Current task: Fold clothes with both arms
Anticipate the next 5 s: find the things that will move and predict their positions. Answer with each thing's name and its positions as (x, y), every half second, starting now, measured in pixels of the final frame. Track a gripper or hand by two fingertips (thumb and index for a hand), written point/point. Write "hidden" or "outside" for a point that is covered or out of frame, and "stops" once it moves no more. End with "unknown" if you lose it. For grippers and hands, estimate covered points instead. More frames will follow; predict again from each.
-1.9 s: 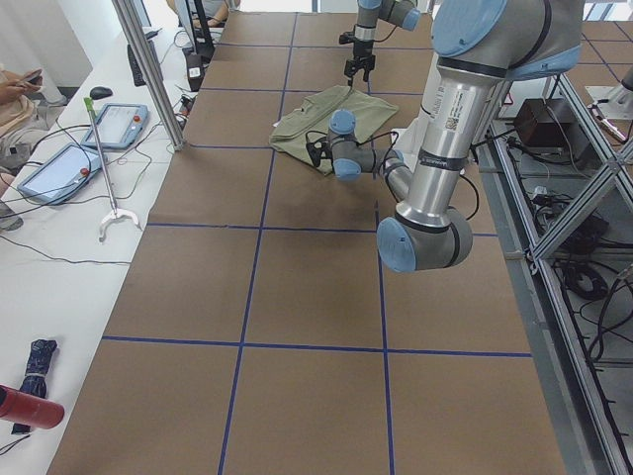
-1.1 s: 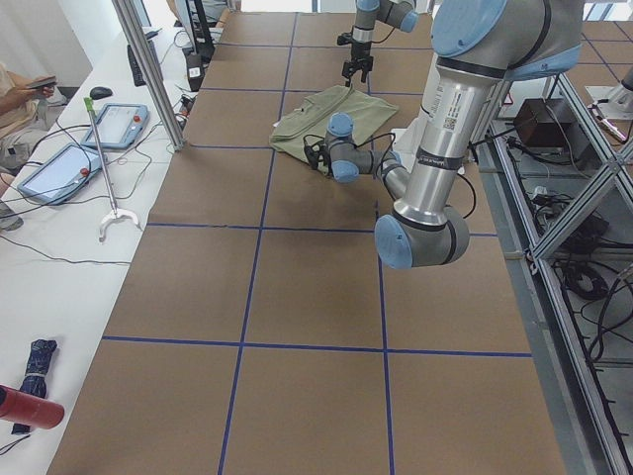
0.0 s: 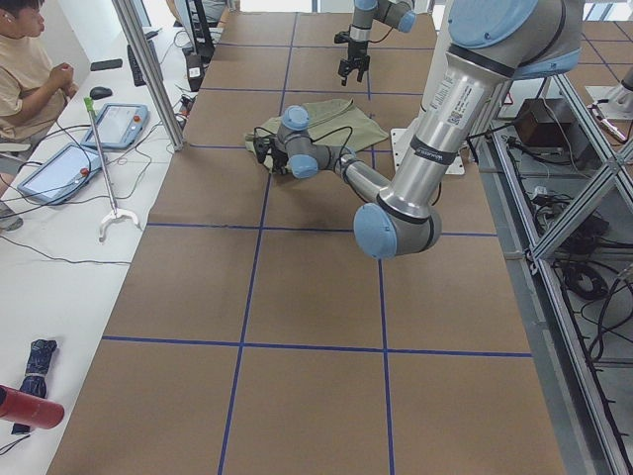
olive green shirt: (316, 133) (301, 139) (286, 146) stops
hand on the left: (65, 67)/(72, 69) outside outside outside outside (70, 90)/(77, 90) (67, 95)/(75, 96) (67, 94)/(76, 94) (65, 88)/(73, 87) (55, 69)/(62, 64) (45, 50)/(51, 41)
robot's left gripper: (275, 171)/(275, 170) (225, 165)/(225, 165) (215, 164)/(215, 163) (226, 163)/(223, 149) (254, 159)/(252, 144) (267, 163)/(265, 147) stops
robot's right gripper: (344, 86)/(358, 83) (338, 85)/(353, 82) (336, 84)/(351, 82) (327, 97)/(341, 94) (329, 112)/(335, 102) (334, 124)/(330, 110) (339, 130)/(332, 115) (341, 133)/(333, 118) (340, 124)/(331, 109) (341, 110)/(332, 96) (328, 122)/(320, 107)

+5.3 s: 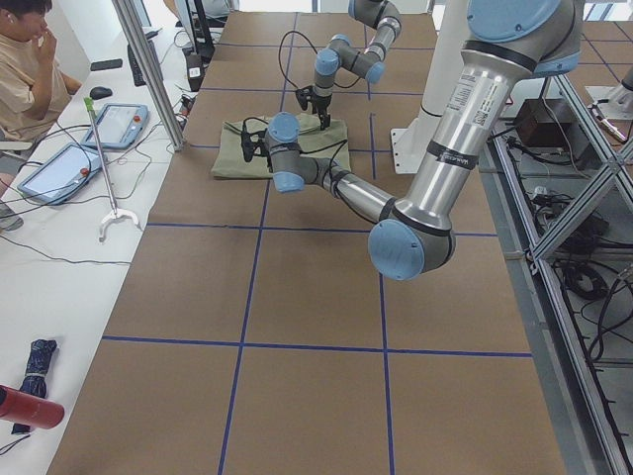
hand on the left: (41, 41)/(46, 30) (51, 58)/(57, 51) (61, 75)/(68, 73) (69, 88)/(77, 89) outside outside outside outside outside outside outside
robot's left gripper: (269, 166)/(267, 150) (270, 165)/(268, 149) (271, 164)/(269, 147) (273, 160)/(270, 144) (274, 163)/(271, 147) (274, 164)/(271, 147) (274, 163)/(271, 147) (274, 163)/(271, 147) (274, 163)/(271, 146) (277, 157)/(274, 140) (318, 144)/(311, 127)
robot's right gripper: (322, 129)/(314, 114) (314, 128)/(307, 113) (311, 108)/(303, 94) (307, 111)/(303, 97) (318, 119)/(323, 106) (327, 123)/(338, 114) (329, 125)/(341, 119) (333, 126)/(342, 121) (337, 125)/(339, 124) (338, 123)/(338, 123) (341, 120)/(342, 120)

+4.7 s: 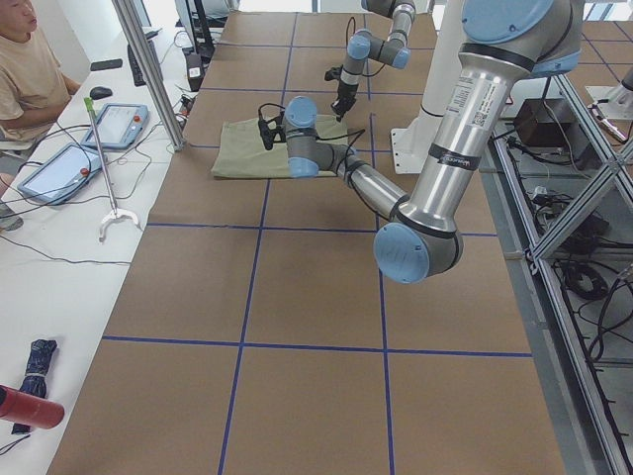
olive green shirt: (283, 147) (284, 147) (287, 146) (288, 145) (288, 145) (288, 145) (288, 145) (294, 143) (295, 141) stops
robot's left gripper: (289, 149)/(284, 133) (331, 145)/(324, 129) (349, 158)/(339, 140) (360, 172)/(350, 156) (359, 175)/(350, 162) (356, 177)/(348, 166) (351, 170)/(351, 169) (356, 154)/(356, 153) (370, 134)/(369, 134) (328, 121)/(328, 121) (289, 132)/(288, 131)
robot's right gripper: (338, 121)/(339, 121) (343, 120)/(344, 119) (345, 119)/(345, 118) (345, 119)/(346, 119) (345, 119)/(346, 119) (345, 119)/(346, 119) (345, 119)/(346, 119) (353, 118)/(354, 117) (364, 103)/(364, 102) (331, 89)/(331, 88) (294, 99)/(295, 99)

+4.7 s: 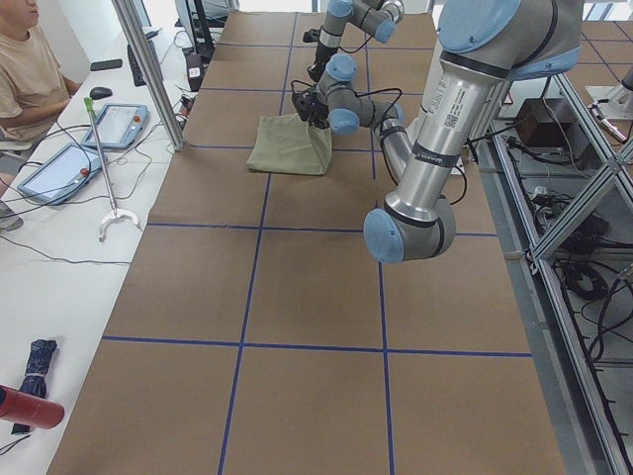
black phone: (106, 64) (106, 64) (106, 64) (106, 64) (106, 64) (106, 64) (106, 64) (104, 65) (88, 70) (85, 72) (82, 73)
hand on the left: outside outside outside outside outside (69, 93)/(76, 93) (68, 95)/(75, 95) (68, 94)/(74, 95) (75, 76)/(86, 78) stops
hand on the right: (75, 84)/(80, 89) (75, 84)/(80, 89) (75, 84)/(80, 89) (75, 84)/(80, 89) (74, 85)/(80, 89) (73, 85)/(79, 89) (82, 77)/(87, 74) (89, 69)/(93, 62) (73, 70)/(78, 72) stops
robot's left gripper: (309, 125)/(309, 124) (279, 138)/(279, 137) (249, 156)/(249, 153) (236, 172)/(233, 158) (233, 191)/(236, 177) (221, 233)/(231, 218) (207, 282)/(221, 260) (213, 291)/(231, 261) (241, 313)/(255, 281) (256, 314)/(268, 282) (256, 311)/(268, 278)
robot's right gripper: (314, 90)/(315, 90) (285, 105)/(285, 105) (266, 116)/(266, 115) (244, 94)/(252, 88) (253, 61)/(260, 53) (271, 25)/(273, 17) (285, 14)/(286, 6) (293, 12)/(295, 4) (299, 15)/(300, 6) stops

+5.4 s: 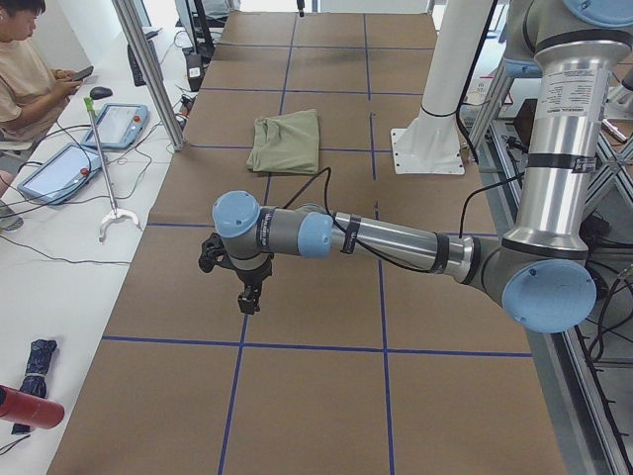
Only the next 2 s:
black phone: (80, 74) (76, 76) (70, 76) (64, 77) (58, 77)
hand on the left: (72, 80)/(82, 81) (66, 79)/(77, 83) (60, 79)/(71, 83) (53, 79)/(65, 84) (47, 79)/(58, 84)
hand on the right: (70, 73)/(77, 73) (65, 75)/(73, 74) (60, 75)/(68, 74) (55, 75)/(62, 74) (49, 74)/(56, 73)

